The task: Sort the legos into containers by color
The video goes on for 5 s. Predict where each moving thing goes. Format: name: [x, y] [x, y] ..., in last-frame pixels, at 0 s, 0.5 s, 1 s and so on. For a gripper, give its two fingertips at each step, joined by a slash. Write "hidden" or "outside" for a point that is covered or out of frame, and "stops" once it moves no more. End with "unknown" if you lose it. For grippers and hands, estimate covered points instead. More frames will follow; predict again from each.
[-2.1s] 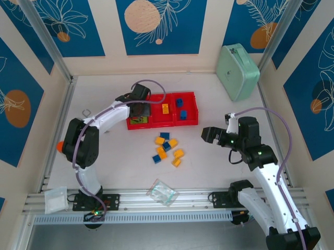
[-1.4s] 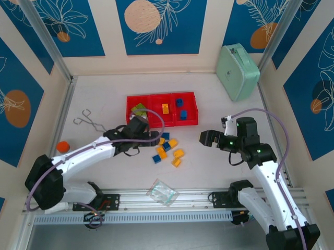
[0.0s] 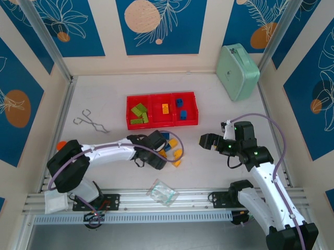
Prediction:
robot's left gripper: [149, 155]/[161, 163] [153, 155]/[162, 163] [153, 157]/[157, 159] [148, 153]/[153, 155] [164, 111]/[170, 112] [182, 109]/[190, 109] [172, 112]/[187, 114] [153, 133]/[170, 137] [164, 143]/[175, 151] [165, 143]/[174, 150] [162, 148]/[167, 152]
robot's right gripper: [201, 140]/[215, 145] [202, 140]/[216, 144] [204, 138]/[218, 143] [204, 135]/[218, 140] [204, 134]/[218, 139] [210, 132]/[224, 137] [208, 134]/[222, 139] [199, 138]/[212, 143] [203, 137]/[217, 141] stops

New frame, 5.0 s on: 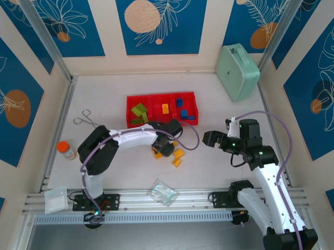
robot's left gripper: [162, 148]/[167, 152] [161, 140]/[166, 143] [170, 109]/[175, 111] [181, 104]/[185, 105] [178, 104]/[190, 104] [152, 108]/[170, 107] [106, 139]/[125, 136] [99, 149]/[118, 148] [97, 150]/[116, 150] [97, 150]/[116, 150] [100, 150]/[119, 150]
robot's right gripper: [204, 137]/[219, 141] [206, 136]/[220, 141] [207, 133]/[222, 138] [206, 136]/[219, 141] [199, 140]/[212, 145] [184, 148]/[199, 149] [170, 142]/[186, 138] [165, 147]/[178, 139] [171, 147]/[177, 143] [165, 130]/[170, 126] [159, 104]/[165, 104]

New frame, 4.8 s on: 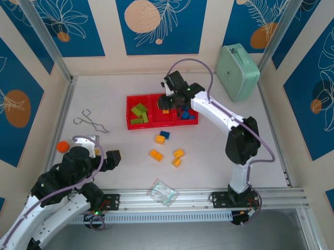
long yellow lego brick: [156, 155] [156, 155] [156, 155] [156, 155] [156, 155] [156, 155] hidden [164, 107] [159, 111] stops
robot's right gripper: [162, 106]/[168, 105] [156, 109]/[166, 110] [149, 104]/[167, 105] [157, 148]/[172, 140] [155, 159]/[164, 146] [156, 156]/[159, 152] [156, 115]/[161, 112] [159, 103]/[163, 103] [154, 104]/[165, 104] [160, 109]/[176, 108] [157, 134]/[171, 131]

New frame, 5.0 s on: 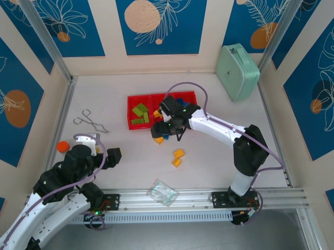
yellow lego brick: [158, 139] [158, 139] hidden hidden hidden hidden [181, 104] [181, 110] stops
robot's left gripper: [99, 149]/[118, 148] [99, 149]/[118, 148] [99, 149]/[118, 148] [100, 149]/[119, 149] [100, 149]/[119, 149] [100, 149]/[119, 149] [100, 149]/[119, 149] [102, 148]/[121, 148] [106, 146]/[126, 148] stops
robot's right gripper: [157, 134]/[171, 131] [160, 140]/[176, 141] [150, 138]/[164, 143] [156, 137]/[166, 141] [156, 139]/[160, 140] [174, 98]/[180, 99] [179, 101]/[185, 103] [178, 94]/[189, 97] [173, 125]/[189, 126] [171, 152]/[187, 147] [174, 151]/[186, 146]

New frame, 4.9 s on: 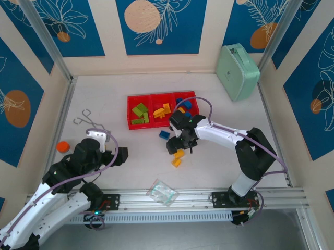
yellow lego brick: [178, 154] [178, 154] [178, 153] [172, 145] [171, 144] [171, 144] [171, 144] [165, 127] [160, 115] [157, 108] [157, 108]
robot's right gripper: [173, 151]/[186, 146] [174, 156]/[185, 150] [175, 152]/[181, 149] [168, 136]/[173, 134] [161, 109]/[169, 107] [165, 136]/[178, 132] [167, 144]/[174, 141] [162, 125]/[167, 123] [154, 98]/[165, 95] [182, 97]/[189, 97] [184, 110]/[190, 102]

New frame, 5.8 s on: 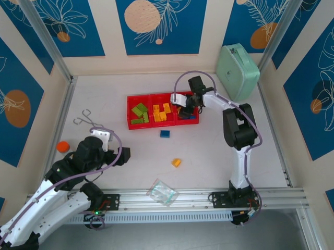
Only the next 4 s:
yellow lego brick: [181, 111] [180, 109] [180, 106] [176, 104] [165, 101] [158, 102] [156, 108] stops
robot's right gripper: [179, 114]/[180, 105] [180, 114]/[181, 105] [180, 108]/[181, 104] [182, 102]/[184, 98] [173, 94]/[176, 90] [158, 108]/[162, 101] [161, 102]/[174, 92] [176, 156]/[192, 150] [176, 169]/[188, 159]

